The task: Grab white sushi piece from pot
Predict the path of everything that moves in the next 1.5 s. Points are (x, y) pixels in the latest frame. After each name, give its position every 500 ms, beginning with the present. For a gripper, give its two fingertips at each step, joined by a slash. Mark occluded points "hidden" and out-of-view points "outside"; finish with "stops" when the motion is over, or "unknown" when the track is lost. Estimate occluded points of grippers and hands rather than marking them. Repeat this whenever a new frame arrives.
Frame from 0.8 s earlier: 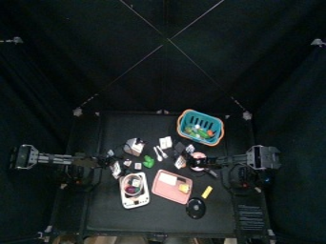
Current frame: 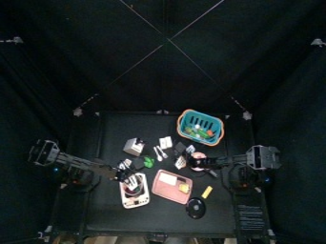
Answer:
left gripper: (128, 166)/(137, 187) (129, 173)/(141, 188) (130, 179)/(141, 191) (130, 179)/(141, 191)

